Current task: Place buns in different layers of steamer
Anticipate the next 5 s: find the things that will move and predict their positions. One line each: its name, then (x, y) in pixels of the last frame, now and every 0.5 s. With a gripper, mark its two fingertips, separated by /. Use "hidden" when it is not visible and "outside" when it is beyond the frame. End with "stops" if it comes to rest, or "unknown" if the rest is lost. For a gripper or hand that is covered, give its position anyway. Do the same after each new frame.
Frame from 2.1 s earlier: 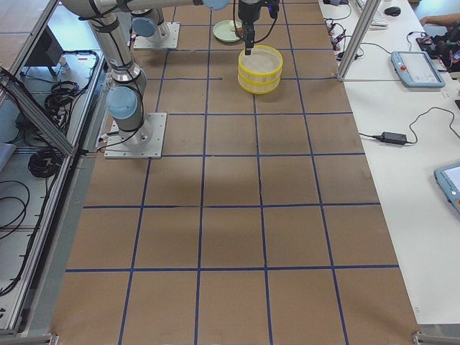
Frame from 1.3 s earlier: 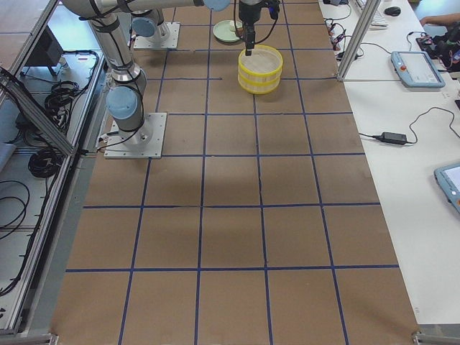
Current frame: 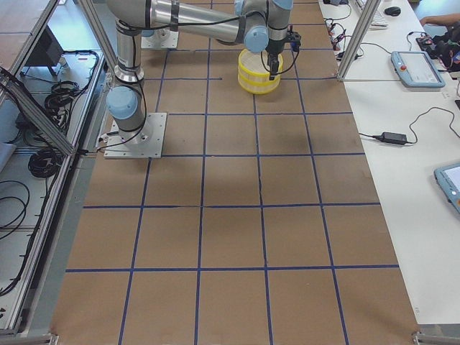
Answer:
yellow steamer layer: (260, 64) (260, 64) (260, 64) (258, 64) (257, 61) (259, 68) (262, 85) stops
robot's left gripper: outside (238, 2)/(235, 12) (238, 5)/(235, 15) (238, 8)/(235, 20) (235, 13)/(232, 24) (233, 17)/(231, 24) (230, 19)/(228, 25) (231, 20)/(230, 23) (238, 18)/(238, 18) (246, 12)/(245, 13) (253, 27)/(253, 27)
robot's right gripper: (269, 66)/(271, 79) (265, 68)/(266, 81) (261, 71)/(262, 83) (261, 78)/(261, 80) (257, 72)/(257, 74) (263, 81)/(263, 82) (268, 98)/(269, 99) stops

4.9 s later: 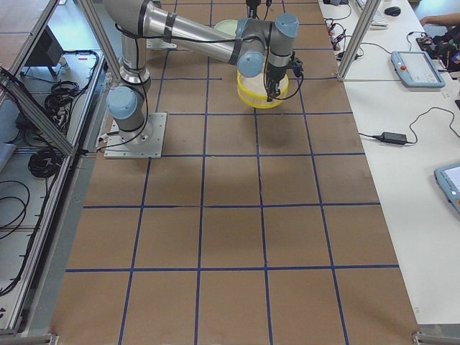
yellow steamer layer: (262, 88) (262, 88) (263, 86) (264, 81) (264, 69) (263, 66) (262, 65) stops
robot's left gripper: (251, 24)/(251, 24) (262, 43)/(262, 43) (263, 46)/(262, 50) (264, 35)/(259, 46) (254, 22)/(248, 33) (243, 22)/(237, 33) (241, 24)/(237, 34) (241, 25)/(237, 34) (243, 24)/(242, 26) (252, 17)/(252, 18) (257, 19)/(257, 19)
robot's right gripper: (269, 100)/(269, 101) (268, 100)/(269, 101) (268, 99)/(269, 101) (268, 94)/(268, 95) (264, 81)/(263, 82) (263, 74)/(263, 75) (260, 74)/(260, 76) stops

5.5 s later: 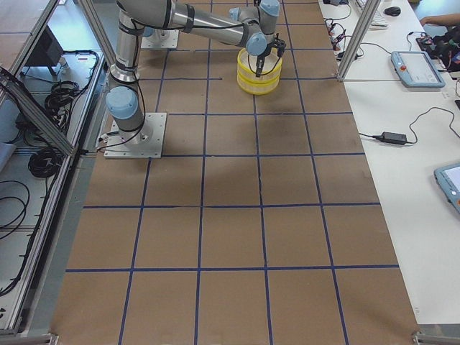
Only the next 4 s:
brown bun: hidden hidden hidden hidden hidden (259, 44) (254, 60) stops
robot's left gripper: (258, 20)/(258, 20) (258, 20)/(258, 20) (258, 23)/(258, 24) (258, 25)/(258, 25) (258, 34)/(258, 34) (258, 37)/(258, 40) (257, 32)/(259, 39) (262, 16)/(259, 28) (263, 12)/(260, 24)
robot's right gripper: (258, 75)/(257, 76) (258, 76)/(258, 77) (257, 77)/(257, 79) (261, 71)/(259, 80) (254, 51)/(254, 63) (249, 43)/(252, 56) (255, 37)/(255, 53) (255, 39)/(255, 54) (253, 42)/(252, 56)

